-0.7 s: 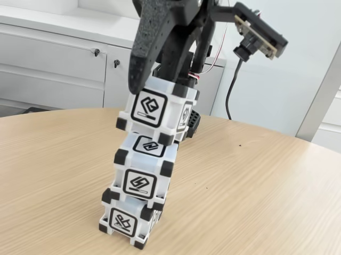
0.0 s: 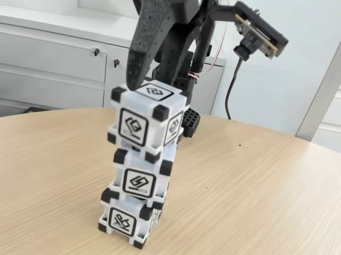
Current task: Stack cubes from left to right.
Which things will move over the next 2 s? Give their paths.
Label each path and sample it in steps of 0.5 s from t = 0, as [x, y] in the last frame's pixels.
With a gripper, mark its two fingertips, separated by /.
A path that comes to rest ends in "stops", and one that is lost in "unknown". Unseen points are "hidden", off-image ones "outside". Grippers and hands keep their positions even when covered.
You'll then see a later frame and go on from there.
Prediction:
black robot gripper: [132, 90]/[162, 95] [129, 44]/[164, 81] outside [285, 64]/[282, 67] [272, 111]/[268, 114]

